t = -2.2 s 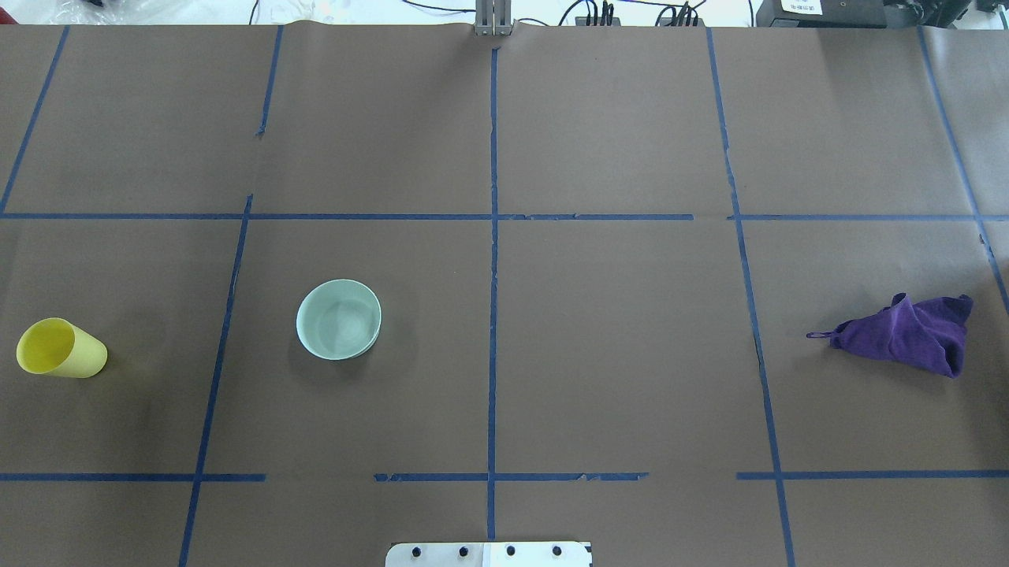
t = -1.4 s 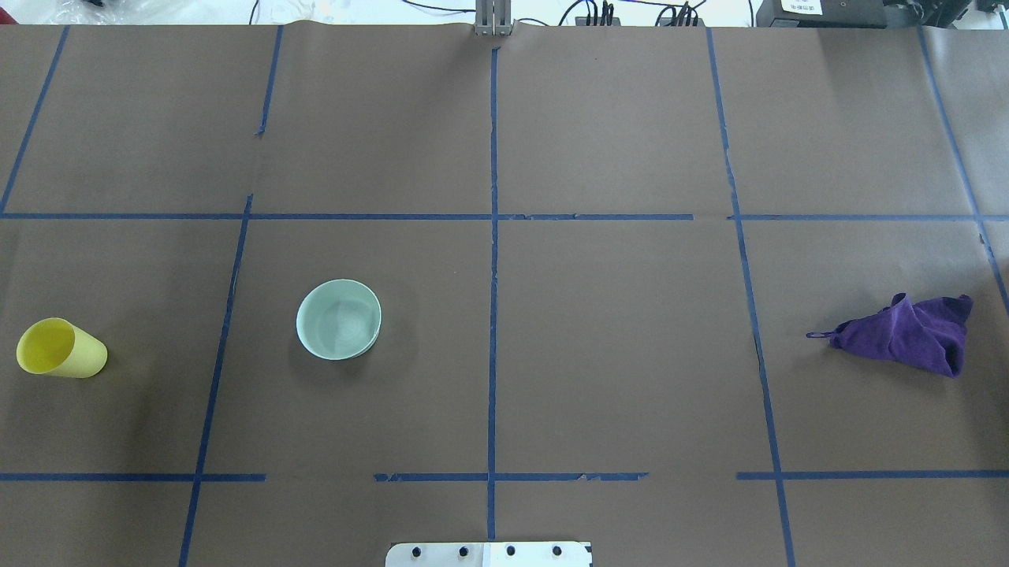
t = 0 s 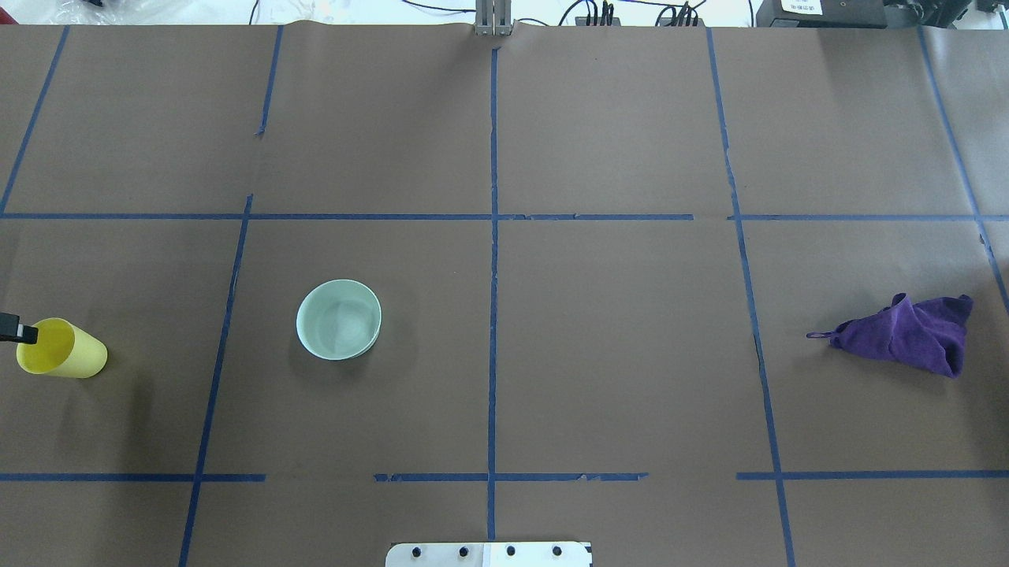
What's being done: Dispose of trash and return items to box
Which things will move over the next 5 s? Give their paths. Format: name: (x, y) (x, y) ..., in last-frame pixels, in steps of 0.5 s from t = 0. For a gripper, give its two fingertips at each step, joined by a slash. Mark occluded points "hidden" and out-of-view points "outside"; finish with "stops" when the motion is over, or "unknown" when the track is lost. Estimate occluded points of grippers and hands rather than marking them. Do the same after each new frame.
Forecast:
yellow cup: (61, 348) (61, 348) (62, 348) (69, 342) (69, 337) (51, 315) (30, 290) (11, 271) hidden hidden hidden
robot's left gripper: outside/(35, 335) outside/(49, 346) (20, 352)/(63, 348) (48, 344)/(54, 344) (51, 341)/(53, 341) (31, 318)/(33, 318) outside/(2, 291) outside outside outside outside
robot's right gripper: outside outside outside outside outside (999, 258)/outside (938, 302)/(993, 311) (892, 319)/(948, 329) (883, 331)/(939, 340) (884, 338)/(937, 346) (897, 344)/(911, 346)

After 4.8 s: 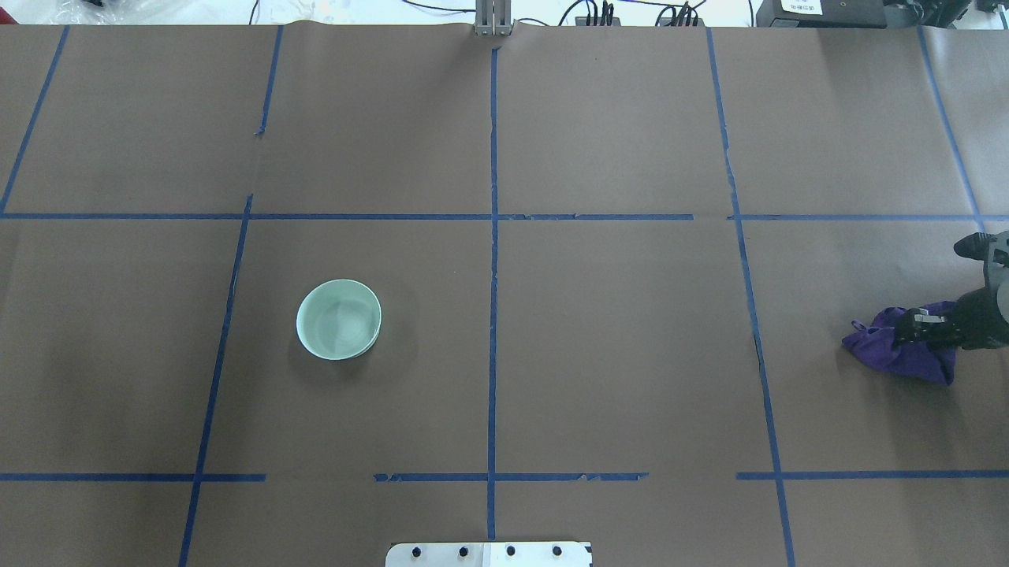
purple cloth: (905, 342) (892, 339) (898, 296) (933, 229) (985, 160) hidden hidden hidden hidden hidden hidden
robot's left gripper: outside outside outside outside outside outside outside outside outside (63, 222)/(125, 216) (175, 265)/(234, 256)
robot's right gripper: (889, 341)/(925, 347) (898, 342)/(901, 342) (902, 302)/(906, 303) (970, 214)/(974, 215) outside outside outside outside outside outside outside

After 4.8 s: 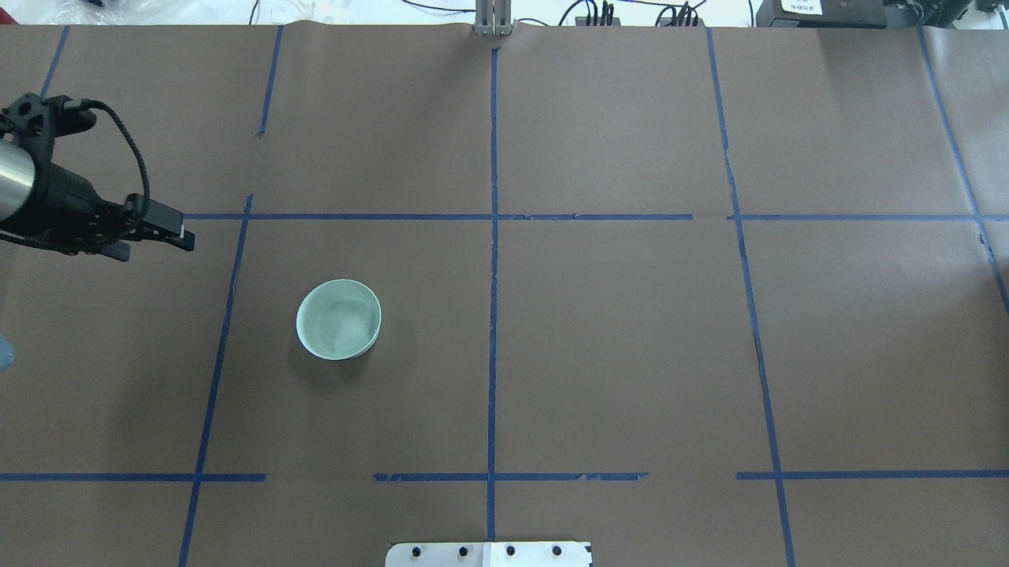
pale green bowl: (339, 320) (339, 320) (339, 320) (339, 320) (339, 320) (341, 315) (301, 266) (210, 218) (84, 184) hidden hidden
robot's left gripper: (132, 251)/(191, 243) (216, 284)/(275, 273) (281, 324)/(339, 312) (280, 326)/(336, 314) (285, 329)/(330, 320) (310, 324)/(313, 324) (277, 289)/(279, 288) (184, 222)/(186, 222) (52, 182)/(54, 182) outside outside

